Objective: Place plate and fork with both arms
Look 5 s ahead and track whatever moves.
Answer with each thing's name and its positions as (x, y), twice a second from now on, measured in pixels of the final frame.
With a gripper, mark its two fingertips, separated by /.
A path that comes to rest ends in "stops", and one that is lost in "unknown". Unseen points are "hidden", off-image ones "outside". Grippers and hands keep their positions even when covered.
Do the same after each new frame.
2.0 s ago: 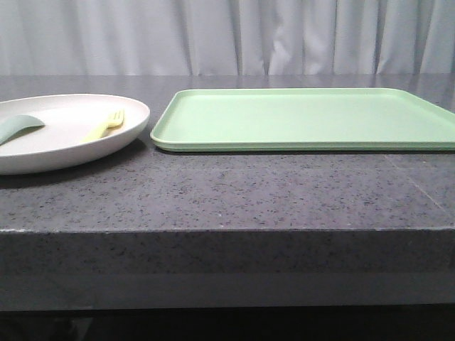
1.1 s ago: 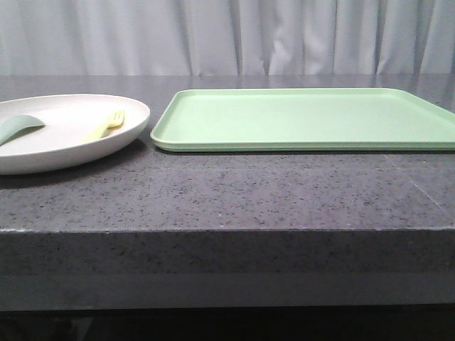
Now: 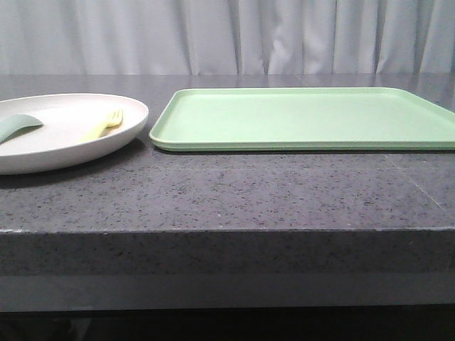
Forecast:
cream round plate: (58, 133) (58, 133) (58, 133) (58, 133) (58, 133) (58, 133) (58, 133) (53, 132) (61, 128) (135, 108) (211, 88)
yellow plastic fork: (103, 126) (103, 126) (103, 126) (103, 126) (103, 126) (103, 126) (103, 126) (96, 126) (103, 126) (177, 108) (255, 89)
grey-green spoon: (14, 128) (14, 128) (14, 128) (14, 128) (14, 128) (14, 128) (14, 128) (10, 127) (15, 119) (91, 103) (170, 87)
robot's left gripper: outside outside outside outside outside outside outside outside outside outside (92, 79)/(94, 78)

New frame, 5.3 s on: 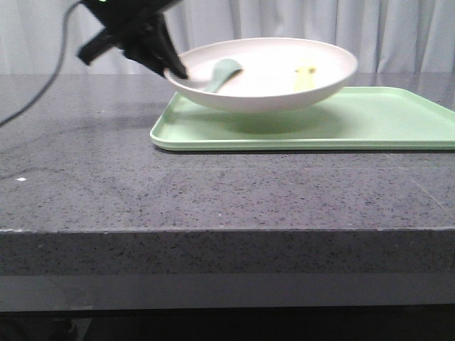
cream round plate: (261, 75) (287, 92) (308, 106) stops
yellow plastic fork: (305, 77) (327, 93) (345, 106) (346, 108) (347, 109) (347, 109) (347, 109) (347, 109) (347, 109) (347, 109) (344, 92)
grey-green spoon: (222, 76) (247, 90) (268, 103) (268, 104) stops
robot's left gripper: (178, 75)/(180, 73) (220, 99)/(222, 98) (220, 101)/(231, 95) (190, 66)/(214, 53) outside outside outside outside stops
robot's right gripper: outside outside outside outside outside outside outside outside (342, 44)/(391, 53) (317, 100)/(361, 108) (324, 104)/(356, 109)

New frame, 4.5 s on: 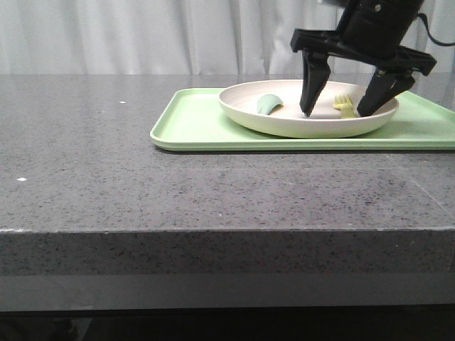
yellow plastic fork: (347, 109) (343, 91) (340, 73) (371, 80) (425, 104) (423, 117) stops
robot's right gripper: (317, 101)/(361, 109) (325, 104)/(355, 109) (335, 98)/(342, 99) (401, 47)/(409, 48) (427, 100)/(435, 100) (419, 106)/(439, 107) (449, 20)/outside outside outside outside outside

